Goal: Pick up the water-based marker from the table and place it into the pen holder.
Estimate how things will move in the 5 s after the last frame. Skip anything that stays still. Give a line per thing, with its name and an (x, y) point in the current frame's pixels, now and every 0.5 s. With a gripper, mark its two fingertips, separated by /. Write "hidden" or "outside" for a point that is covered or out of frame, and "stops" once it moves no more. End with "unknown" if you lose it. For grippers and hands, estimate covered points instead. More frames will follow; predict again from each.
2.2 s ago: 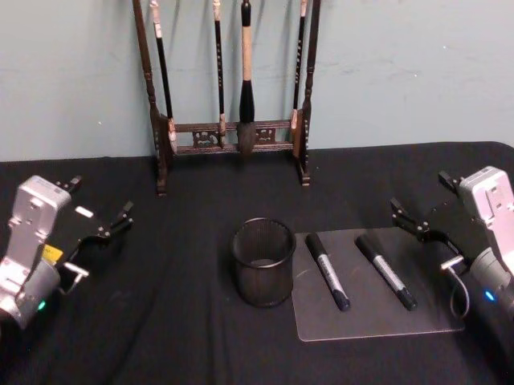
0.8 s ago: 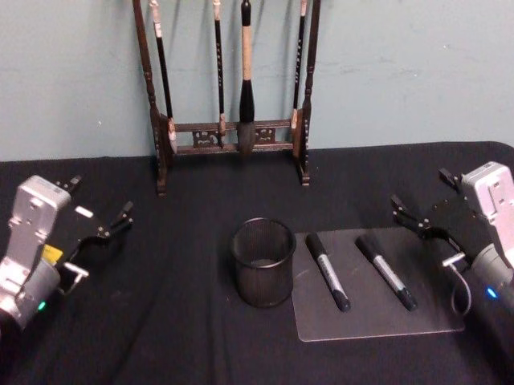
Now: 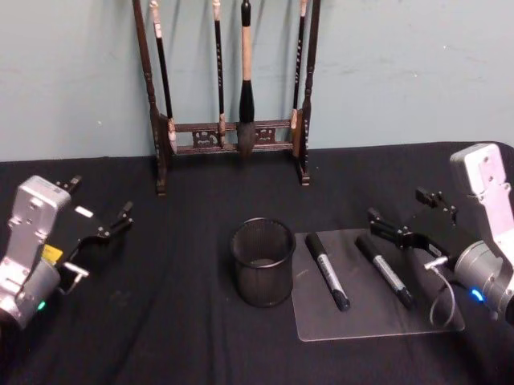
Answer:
robot's right gripper: (375, 214)/(422, 194) (367, 229)/(412, 210) (359, 237)/(402, 219) (355, 244)/(397, 226) (354, 250)/(395, 232) (354, 251)/(396, 233) (354, 254)/(395, 237) (354, 255)/(395, 238) (354, 255)/(395, 238) (357, 253)/(392, 239) (369, 248)/(380, 244)

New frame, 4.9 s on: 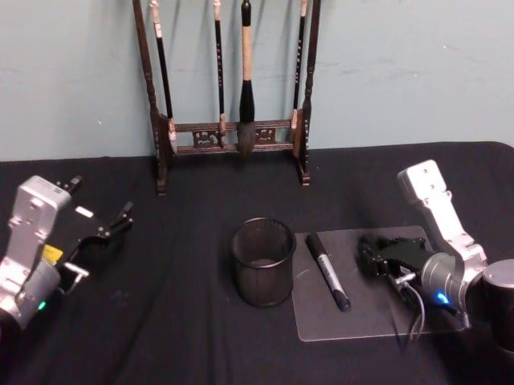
black marker with white label: (388, 272) (390, 270) (395, 252) (381, 215) (343, 182) (307, 179) (275, 182) (257, 192) (251, 203) (250, 205) (257, 219)
robot's right gripper: (367, 249)/(382, 243) (369, 248)/(380, 244) (374, 231)/(386, 227) (358, 187)/(369, 182) (316, 154)/(327, 148) (276, 150)/(287, 143) (248, 156)/(258, 148) (232, 167)/(242, 158) (223, 180)/(233, 171) (223, 181)/(233, 172) (216, 186)/(237, 166)

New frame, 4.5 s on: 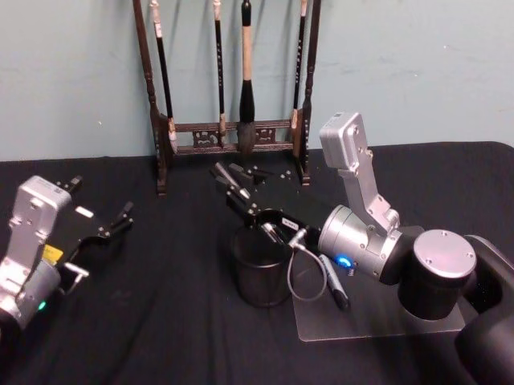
black marker with white label: (250, 205) (257, 219) (265, 232) (271, 242) stops
robot's right gripper: (223, 181)/(233, 172) (216, 186)/(237, 166) (209, 193)/(245, 161) (222, 182)/(260, 150) (292, 168)/(337, 144) (321, 192)/(367, 170) (315, 224)/(360, 203) (309, 243)/(351, 222) (305, 248)/(346, 228) (301, 250)/(342, 230) (301, 251)/(341, 232)

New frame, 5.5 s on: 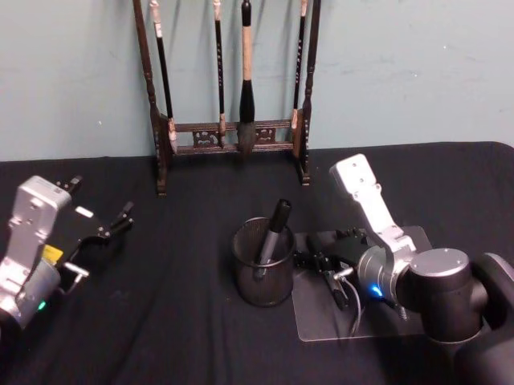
black marker with white label: (328, 272) (328, 272) (328, 272) (328, 272) (328, 271) (332, 269) (334, 264) (339, 245) (340, 213) (329, 184) (305, 176)
robot's right gripper: (300, 252)/(340, 234) (300, 253)/(340, 236) (300, 254)/(340, 236) (302, 253)/(338, 237) (311, 248)/(328, 241) (315, 247)/(326, 242) (316, 245)/(327, 240) (320, 222)/(331, 217) (323, 186)/(335, 182) (311, 155)/(324, 151) (284, 146)/(297, 141)

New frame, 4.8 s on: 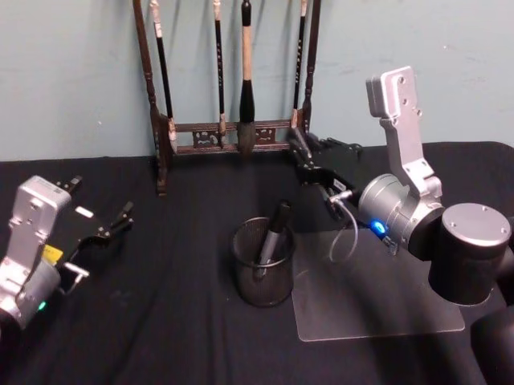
black marker with white label: (316, 174) (287, 179) (266, 192) (255, 206) (249, 211) (247, 213) (252, 243) (253, 252) stops
robot's right gripper: (296, 146)/(308, 142) (265, 151)/(277, 146) (244, 165)/(255, 160) (229, 181)/(241, 174) (223, 186)/(235, 179) (222, 188)/(233, 181) (216, 190)/(237, 178) (207, 197)/(247, 173) (222, 185)/(264, 162) (316, 170)/(362, 154) (354, 207)/(400, 194)

